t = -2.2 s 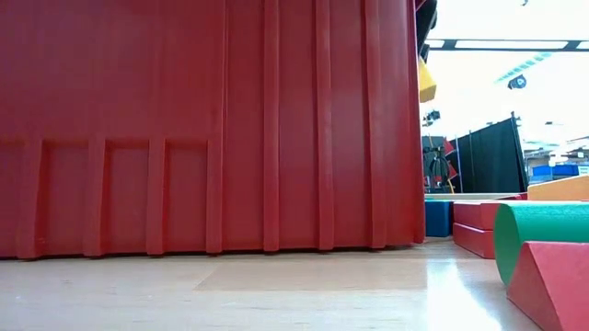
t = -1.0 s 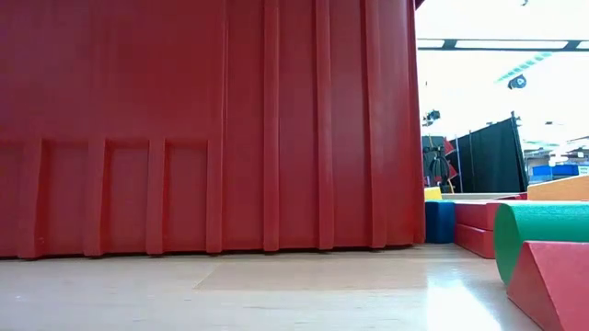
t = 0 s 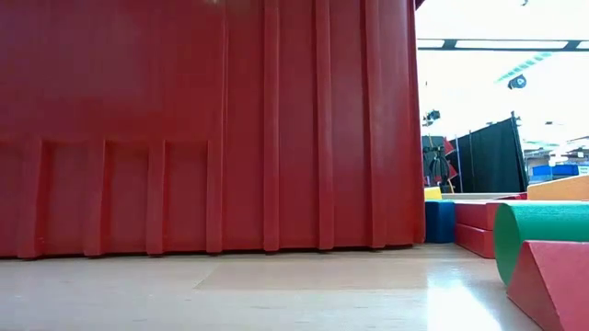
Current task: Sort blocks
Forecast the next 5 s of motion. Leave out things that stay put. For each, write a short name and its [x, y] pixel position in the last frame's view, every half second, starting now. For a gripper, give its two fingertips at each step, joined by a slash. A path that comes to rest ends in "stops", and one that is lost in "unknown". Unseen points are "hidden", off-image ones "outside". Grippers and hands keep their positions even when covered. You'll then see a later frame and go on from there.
red plastic bin: [208, 125] [207, 124] [207, 124] [207, 124] [206, 124] [194, 123] [178, 122] [186, 123] stops

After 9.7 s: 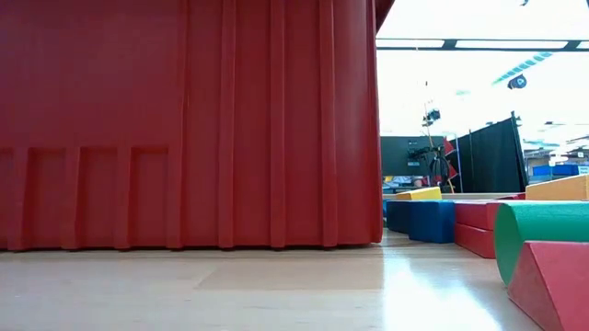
right gripper: outside outside outside outside outside [370, 92]/[350, 96] [361, 99]/[331, 99] [367, 90]/[335, 86] [362, 88]/[332, 81] [352, 90]/[328, 82] [345, 93]/[327, 86]

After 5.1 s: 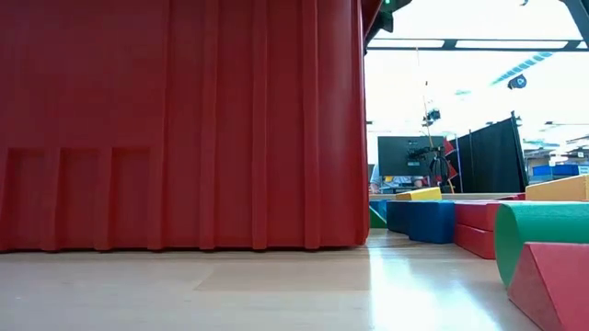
red plastic bin: [179, 123] [181, 124] [182, 124] [184, 123] [182, 120] [180, 117] [180, 115] [186, 114] [201, 117] [230, 113] [251, 111]
blue cube: [432, 222] [432, 222] [432, 222] [432, 222] [432, 222] [432, 222] [432, 222] [432, 222] [432, 222] [452, 224] [469, 226]
red rectangular block: [484, 215] [484, 215] [484, 215] [484, 215] [484, 215] [484, 215] [484, 215] [484, 215] [485, 215] [503, 216] [516, 216]
red rectangular block: [482, 241] [482, 241] [482, 241] [482, 241] [482, 241] [482, 241] [482, 241] [482, 241] [482, 241] [500, 243] [512, 244]
right gripper: [344, 94]/[327, 87] [348, 95]/[332, 88] [352, 96]/[338, 89] [355, 94]/[343, 86] [356, 76]/[345, 68] [357, 59]/[347, 50] [359, 55]/[350, 45] [363, 59]/[353, 50] outside outside outside

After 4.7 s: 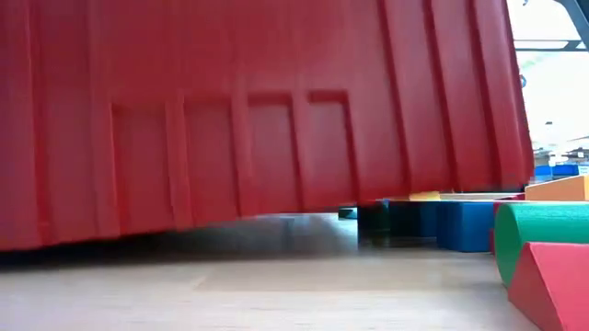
red plastic bin: [247, 110] [254, 111] [261, 111] [240, 110] [211, 107] [189, 105] [192, 103] [195, 102] [197, 102] [200, 102] [208, 102]
blue cube: [465, 226] [471, 227] [478, 227] [428, 228] [364, 229] [307, 233] [299, 234] [301, 233] [302, 233] [312, 232] [338, 230]

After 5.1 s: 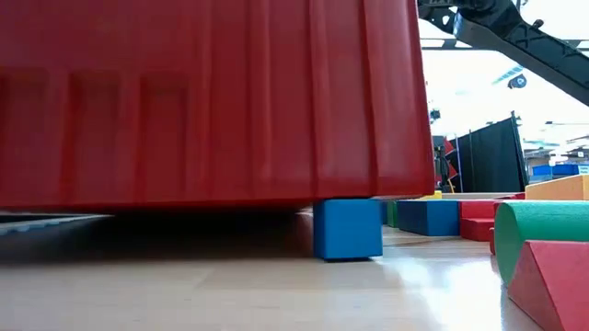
red plastic bin: [212, 103] [223, 105] [231, 106] [237, 107] stops
blue cube: [348, 229] [372, 231] [385, 234] [391, 236] [400, 233] [398, 234] [388, 237] [378, 241] stops

